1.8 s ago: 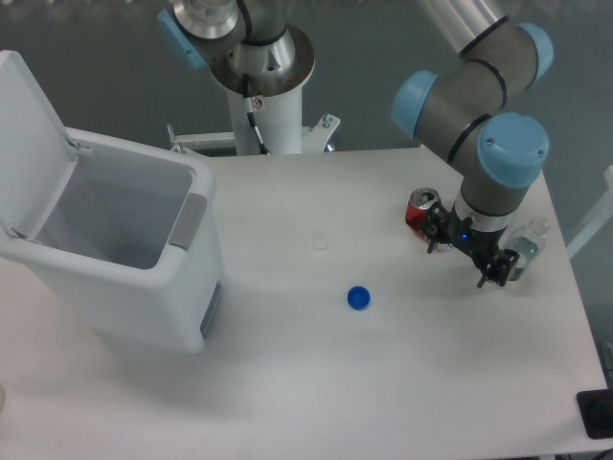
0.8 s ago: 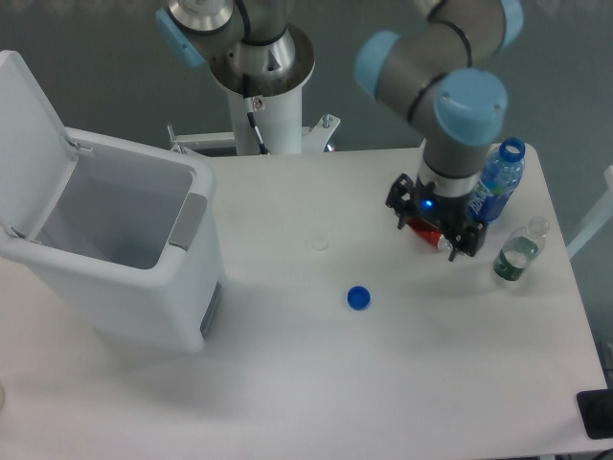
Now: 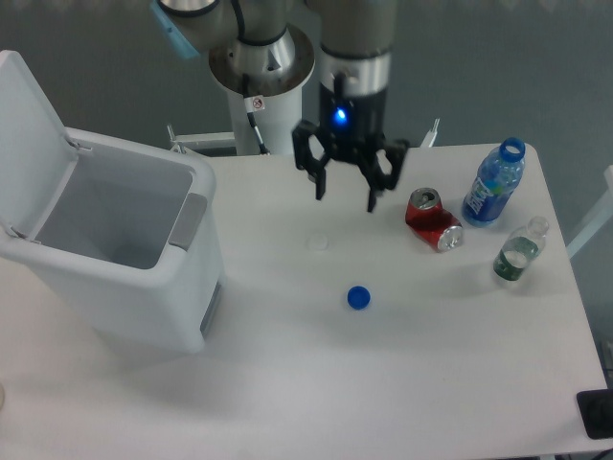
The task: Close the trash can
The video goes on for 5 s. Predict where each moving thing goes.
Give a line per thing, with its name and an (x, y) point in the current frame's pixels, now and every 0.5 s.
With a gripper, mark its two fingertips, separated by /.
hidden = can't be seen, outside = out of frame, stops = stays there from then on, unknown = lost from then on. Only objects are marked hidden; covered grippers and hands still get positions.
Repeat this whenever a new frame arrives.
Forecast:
white trash can lid: (17, 147) (17, 147) (17, 147) (17, 147) (17, 147) (18, 147) (19, 147) (20, 147) (23, 148) (27, 149) (32, 152)
gripper: (362, 208)/(324, 199) (254, 163)/(250, 163) (137, 101)/(137, 101) (30, 43)/(30, 43) outside outside outside outside outside outside outside

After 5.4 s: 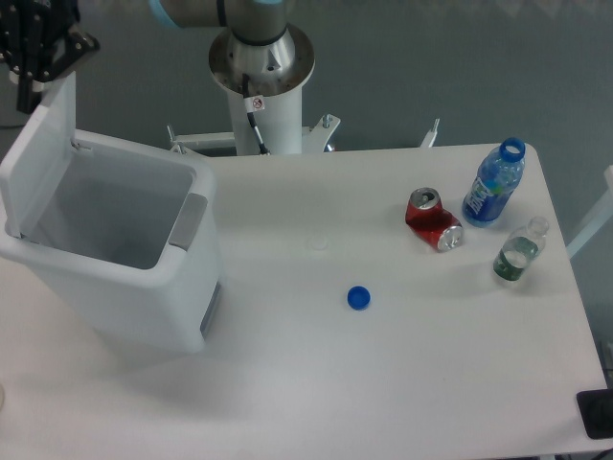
white trash can lid: (39, 155) (56, 165) (70, 175) (83, 185) (91, 192) (96, 197) (98, 200) stops
gripper: (24, 109)/(24, 109) (61, 130)/(61, 130) (89, 144)/(89, 144) (120, 171)/(120, 171) (141, 188)/(141, 188) (154, 199)/(154, 199) (160, 209)/(160, 209) (166, 222)/(166, 222) (166, 222)/(166, 222) (160, 210)/(160, 210) (272, 207)/(225, 203)

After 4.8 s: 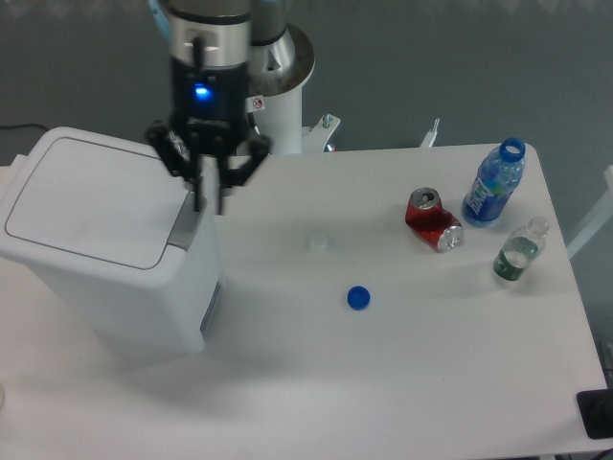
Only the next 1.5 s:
gripper: (212, 210)/(191, 207) (388, 192)/(316, 194) (496, 220)/(431, 218) (540, 248)/(480, 236)

